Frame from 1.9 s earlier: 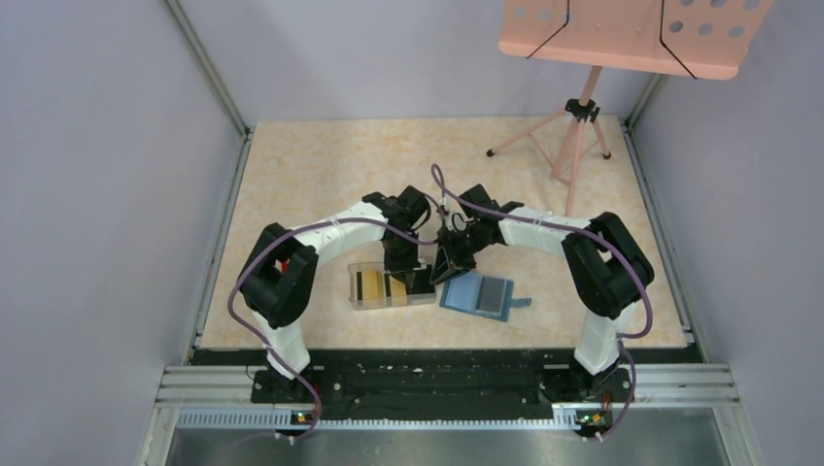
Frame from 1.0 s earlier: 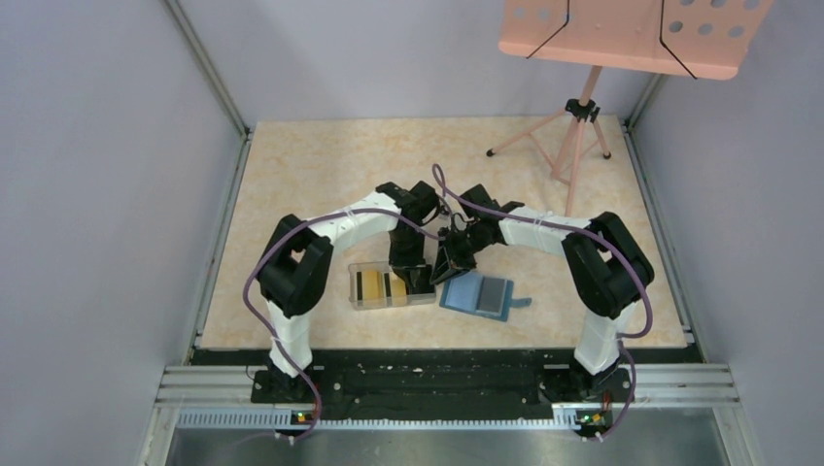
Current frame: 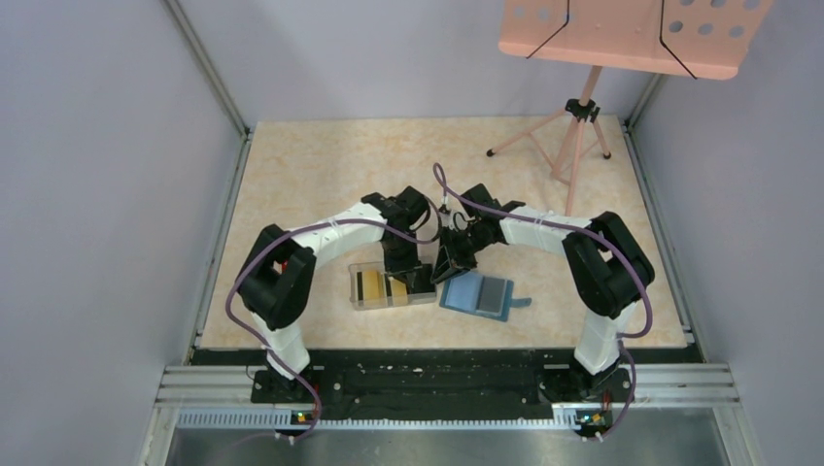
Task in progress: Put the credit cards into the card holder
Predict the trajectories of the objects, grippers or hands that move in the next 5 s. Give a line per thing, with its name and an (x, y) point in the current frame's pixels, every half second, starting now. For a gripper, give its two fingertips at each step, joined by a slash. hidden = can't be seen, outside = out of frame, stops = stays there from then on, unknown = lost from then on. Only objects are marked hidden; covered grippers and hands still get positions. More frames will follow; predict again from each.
robot's left gripper: (412, 285)/(412, 285) (415, 281)/(416, 280) (420, 278)/(423, 277) (428, 277)/(432, 275) (420, 278)/(433, 273) (412, 281)/(427, 273) (414, 280)/(430, 270) (399, 279)/(414, 271) (408, 281)/(408, 281) (411, 280)/(420, 279) (409, 280)/(424, 279)

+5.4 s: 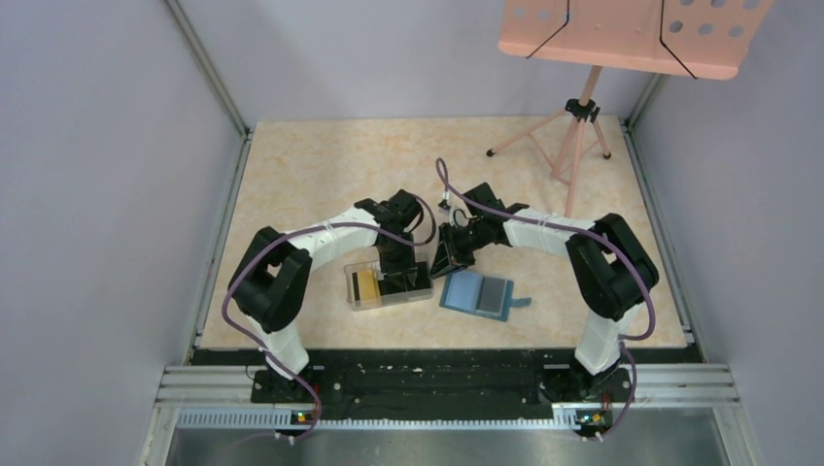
robot's left gripper: (404, 285)/(413, 283) (407, 284)/(410, 284) (408, 283)/(415, 283) (418, 285)/(420, 285) (415, 279)/(426, 277) (406, 282)/(417, 279) (410, 282)/(410, 282) (410, 280)/(415, 279) (412, 278)/(419, 276) (423, 274)/(429, 271) (418, 278)/(422, 276)

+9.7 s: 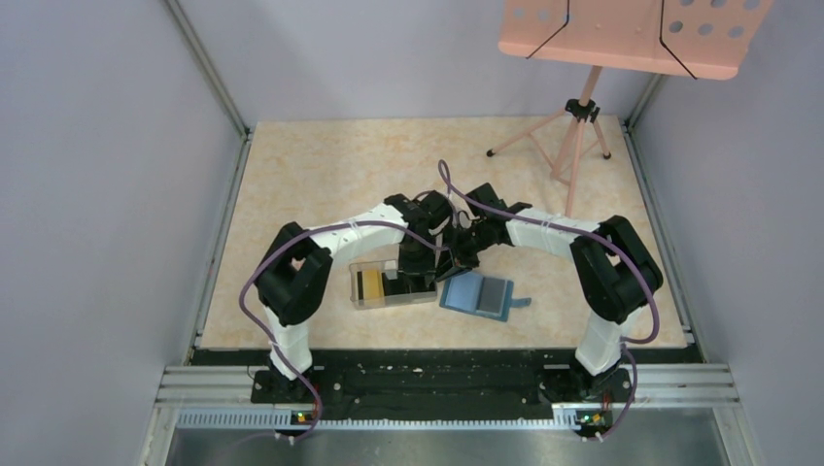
black credit card: (421, 278) (421, 278) (421, 278) (421, 278) (421, 278) (421, 278) (421, 278) (421, 278) (421, 278) (422, 274) (431, 260)
robot's left gripper: (413, 283)/(426, 283) (417, 284)/(422, 283) (413, 281)/(424, 280) (413, 284)/(414, 284) (412, 284)/(416, 284) (414, 279)/(420, 279) (416, 279)/(422, 278) (417, 280)/(423, 279) (432, 278)/(437, 276) (430, 278)/(430, 278) (427, 255)/(427, 255)
robot's right gripper: (434, 279)/(435, 279) (433, 279)/(435, 279) (434, 279)/(435, 279) (434, 279)/(436, 279) (434, 279)/(436, 280) (434, 279)/(436, 280) (434, 279)/(436, 280) (435, 280)/(437, 280) (435, 279)/(437, 279) (433, 275)/(439, 275) (453, 235)/(464, 239)

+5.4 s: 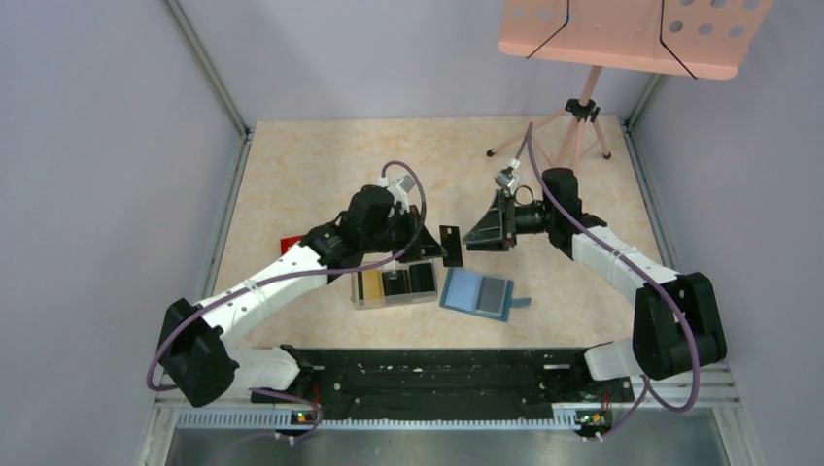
black credit card: (451, 246) (463, 242) (479, 251) (491, 271) (494, 289) (489, 292) stops
robot's left gripper: (445, 252)/(445, 252) (459, 247)/(459, 247) (458, 255)/(465, 253) (443, 279)/(450, 279) (446, 293)/(446, 293) (449, 299)/(449, 299) stops
robot's right gripper: (463, 239)/(467, 246) (465, 245)/(465, 247) (476, 253)/(476, 253) (491, 271)/(491, 271) (494, 295)/(495, 295) (487, 295)/(487, 295) (478, 292)/(478, 292) (472, 295)/(473, 295) (470, 290)/(480, 292) (471, 294)/(487, 297) (470, 298)/(478, 299)

